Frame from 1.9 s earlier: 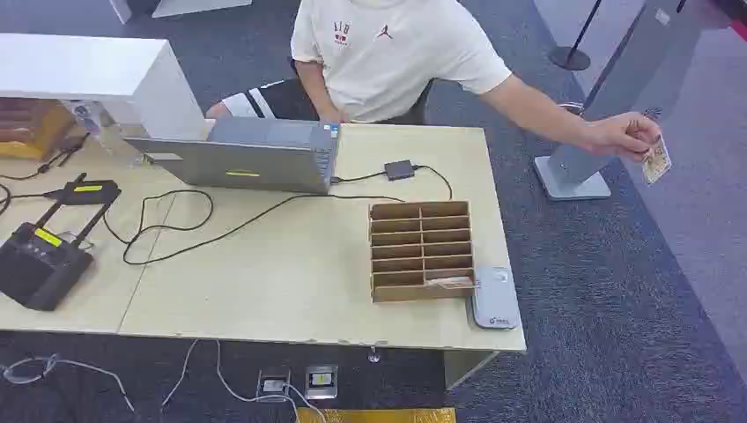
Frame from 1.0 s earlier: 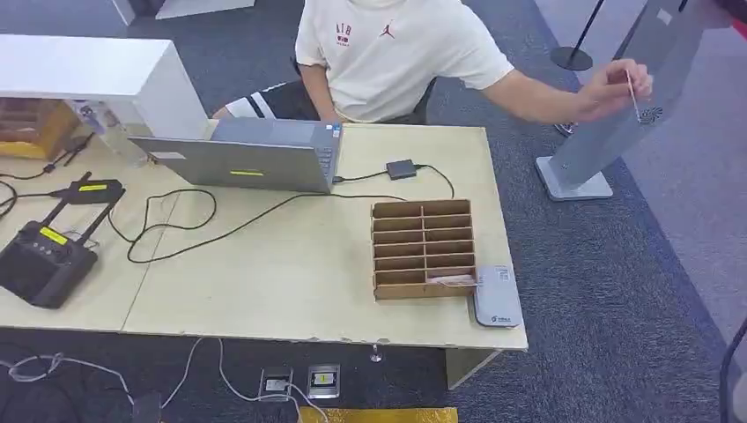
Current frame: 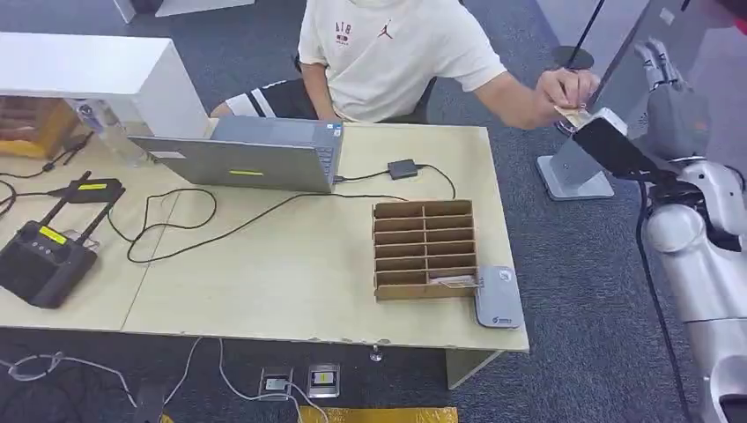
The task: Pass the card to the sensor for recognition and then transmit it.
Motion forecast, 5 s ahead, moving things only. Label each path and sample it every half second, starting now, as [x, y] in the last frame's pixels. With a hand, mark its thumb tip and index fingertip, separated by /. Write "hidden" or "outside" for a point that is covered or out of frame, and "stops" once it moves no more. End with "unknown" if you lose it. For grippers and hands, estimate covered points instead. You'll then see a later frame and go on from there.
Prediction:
beige printed card: [575, 118] [586, 120] [595, 135] [582, 187] [545, 254] [519, 275] [512, 282] [508, 281] [530, 233] [570, 127] [545, 96]
robot hand: [619, 126]/[638, 47] [611, 133]/[613, 83] [602, 145]/[594, 123] [581, 190]/[574, 182] [545, 256]/[538, 247] [521, 278]/[512, 270] [513, 285]/[504, 276] [509, 283]/[500, 275] [531, 234]/[522, 225] [573, 129]/[564, 116] [559, 102]/[551, 88]
human hand on the right: [563, 111]/[573, 103] [568, 120]/[577, 112] [529, 154]/[537, 153] [446, 194]/[453, 201] [458, 196]/[473, 211] [458, 196]/[473, 214] [458, 197]/[472, 214] [459, 197]/[472, 215] [471, 194]/[488, 205] [524, 160]/[555, 151] [535, 92]/[544, 105]

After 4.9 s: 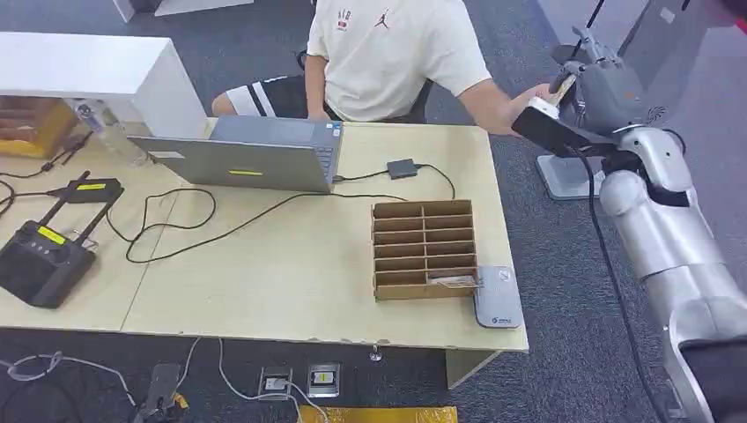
beige printed card: [561, 91] [481, 117] [401, 143] [369, 153] stops
robot hand: [565, 96]/[553, 86] [536, 129]/[541, 92] [508, 162]/[528, 97] [492, 211]/[517, 137] [484, 271]/[506, 199] [479, 298]/[496, 229] [476, 303]/[487, 236] [472, 304]/[474, 241] [461, 301]/[458, 236] [457, 304]/[452, 242] [455, 303]/[453, 258]
human hand on the right: [550, 89]/[559, 102] [478, 102]/[486, 120] [406, 116]/[413, 138] [379, 120]/[383, 146] stops
human hand on the left: [329, 119]/[322, 127] [329, 119]/[322, 127] [329, 119]/[322, 127] [334, 86]/[332, 90] [342, 31]/[349, 28] [341, 36]/[346, 34] [332, 81]/[330, 84] [324, 117]/[317, 124] stops

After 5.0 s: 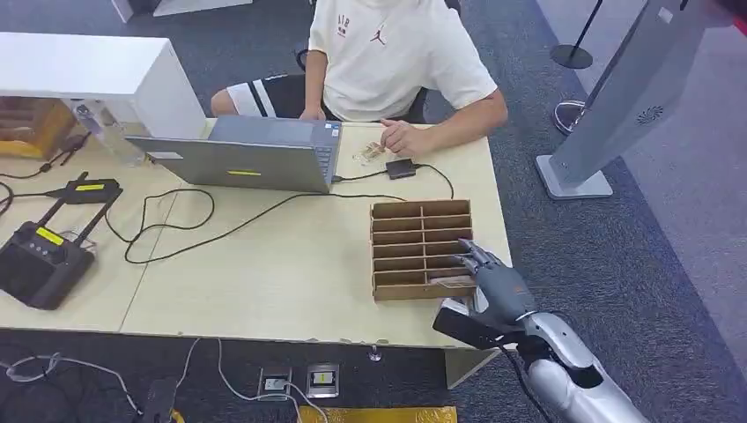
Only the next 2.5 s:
beige printed card: [454, 282] [453, 290] [462, 266] [514, 155] [532, 99] [480, 129]
robot hand: [455, 303]/[453, 258] [458, 294]/[449, 286] [472, 260]/[466, 252] [529, 148]/[522, 140] [543, 97]/[533, 89] [522, 138]/[538, 61]
human hand on the right: [382, 120]/[382, 146] [383, 120]/[382, 147] [428, 138]/[419, 155] [501, 106]/[492, 123] [529, 92]/[524, 107] [474, 120]/[479, 137]

